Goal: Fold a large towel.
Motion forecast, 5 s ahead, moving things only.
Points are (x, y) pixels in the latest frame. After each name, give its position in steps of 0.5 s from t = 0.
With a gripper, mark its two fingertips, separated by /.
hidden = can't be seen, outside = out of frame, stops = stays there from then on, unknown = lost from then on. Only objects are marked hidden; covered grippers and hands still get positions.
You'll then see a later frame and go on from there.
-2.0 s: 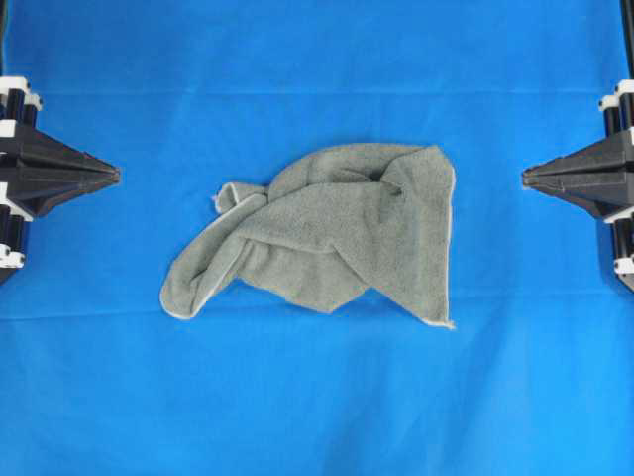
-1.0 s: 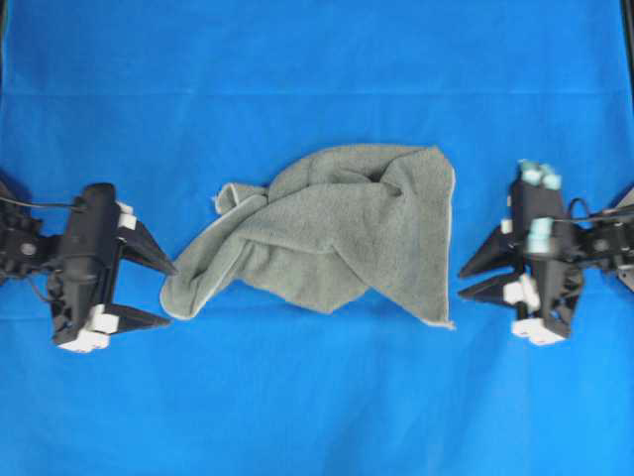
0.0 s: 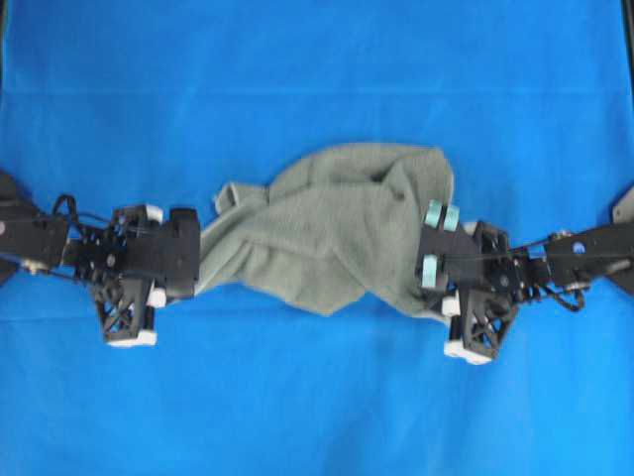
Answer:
grey towel: (327, 231) (318, 191) (308, 136) (305, 75) (317, 199) (312, 272) (336, 163) (334, 187) (334, 198) stops
robot's left gripper: (185, 289)/(185, 297) (175, 242)/(174, 252) outside/(103, 3) outside/(50, 2) outside (60, 92)/(58, 105) outside (170, 97)/(173, 105) (166, 222)/(168, 229) (172, 250)/(174, 258) (171, 247)/(175, 300)
robot's right gripper: (425, 319)/(428, 301) (436, 292)/(434, 268) (527, 4)/outside outside outside (578, 83)/(582, 52) outside (523, 89)/(540, 75) (487, 239)/(499, 226) (482, 287)/(493, 273) (466, 323)/(497, 277)

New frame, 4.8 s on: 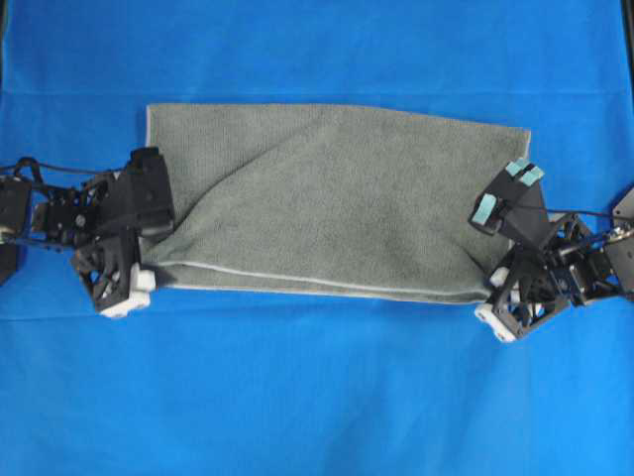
grey towel: (335, 201) (335, 201) (335, 201) (335, 201) (335, 201) (319, 186) (318, 156) (328, 171) (384, 206) (433, 229) (417, 243)
robot's left gripper: (172, 238)/(180, 287) (171, 188)/(171, 246) (182, 94)/(197, 142) (194, 95)/(208, 138) (191, 120)/(194, 126) (157, 105)/(159, 113) (141, 175)/(142, 185) (202, 336)/(198, 347) (360, 437)/(358, 451) outside (364, 424)/(366, 433)
robot's right gripper: (478, 294)/(493, 275) (474, 272)/(511, 221) (497, 152)/(545, 113) (505, 151)/(548, 115) (493, 153)/(505, 140) (488, 127)/(501, 111) (509, 50)/(527, 36) outside outside outside outside

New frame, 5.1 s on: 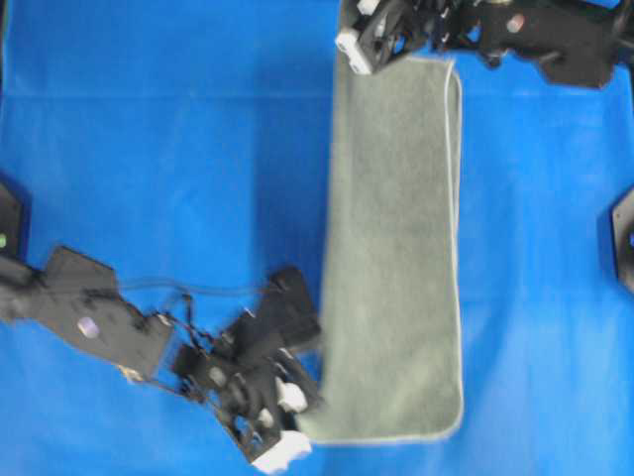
grey towel: (391, 243) (368, 243) (350, 245) (347, 248) (347, 248) (348, 243) (351, 230) (353, 223) (345, 288) (344, 311) (344, 316)
robot's left gripper: (323, 418)/(326, 426) (285, 402)/(289, 421) (259, 356)/(268, 420) (276, 133)/(292, 190) (313, 94)/(335, 139) (326, 59)/(347, 91) (328, 66)/(331, 72) (299, 48)/(303, 55) (248, 182)/(248, 190) (253, 331)/(251, 339) (255, 356)/(252, 365)
robot's right gripper: outside (327, 5)/outside (344, 41)/outside (441, 72)/(482, 23) (420, 85)/(457, 44) (420, 79)/(439, 58) (432, 69)/(444, 55) (445, 55)/(457, 40) (427, 230)/(431, 210) (434, 365)/(434, 343) (423, 390)/(424, 368)

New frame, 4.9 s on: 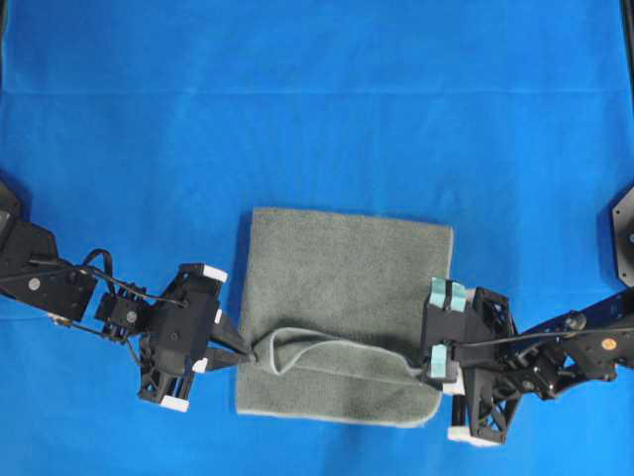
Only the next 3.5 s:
robot's left gripper: (255, 355)/(252, 363) (249, 373)/(229, 421) (222, 374)/(196, 427) (125, 249)/(101, 312) (75, 179)/(65, 234) (74, 172)/(70, 223) stops
robot's right gripper: (423, 389)/(424, 367) (431, 432)/(431, 371) (440, 425)/(435, 359) (505, 296)/(507, 217) (575, 191)/(589, 123) (561, 196)/(577, 137) stops

